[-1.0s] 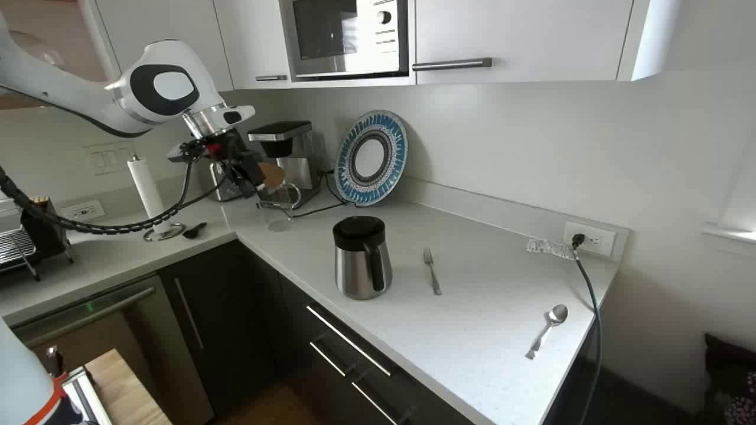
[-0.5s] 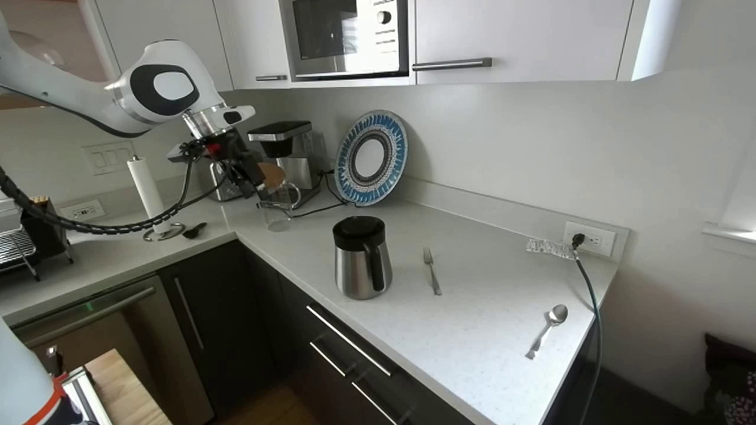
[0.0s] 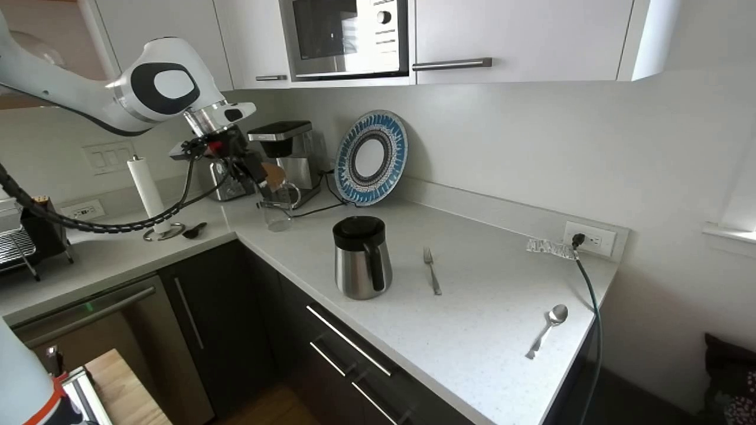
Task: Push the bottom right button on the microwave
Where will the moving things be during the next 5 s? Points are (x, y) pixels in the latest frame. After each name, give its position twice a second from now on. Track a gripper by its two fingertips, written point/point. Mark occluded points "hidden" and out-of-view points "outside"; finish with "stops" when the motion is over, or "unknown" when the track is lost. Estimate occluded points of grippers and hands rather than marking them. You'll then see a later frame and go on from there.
gripper: (270, 195)/(254, 193) (305, 142)/(289, 137) (333, 96)/(318, 92) (352, 71)/(345, 71) (364, 57)/(363, 57) (364, 55)/(364, 55) (368, 52)/(368, 52) (372, 57)/(372, 57) (377, 59)/(377, 60) (382, 60)/(382, 60) (385, 59)/(385, 59)

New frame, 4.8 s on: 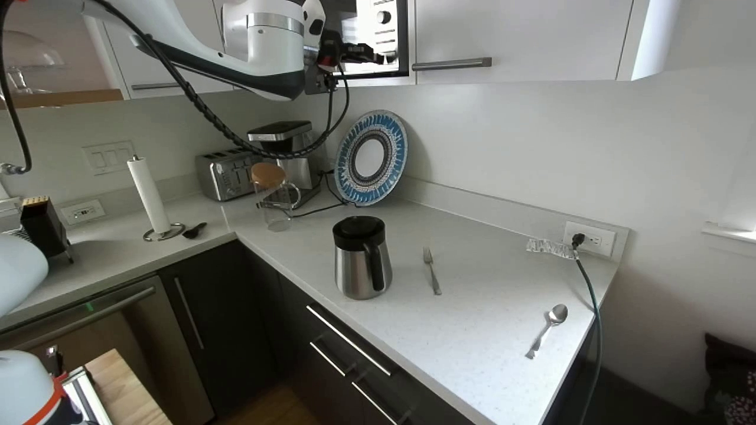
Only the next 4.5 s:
gripper: (384, 60)/(384, 60) (386, 59)/(386, 59) (387, 59)/(387, 59) (390, 59)/(390, 59) (390, 59)/(390, 60) (376, 62)/(376, 62) (361, 88)/(361, 88) (330, 120)/(330, 120) (292, 117)/(286, 116) (303, 153)/(286, 148)

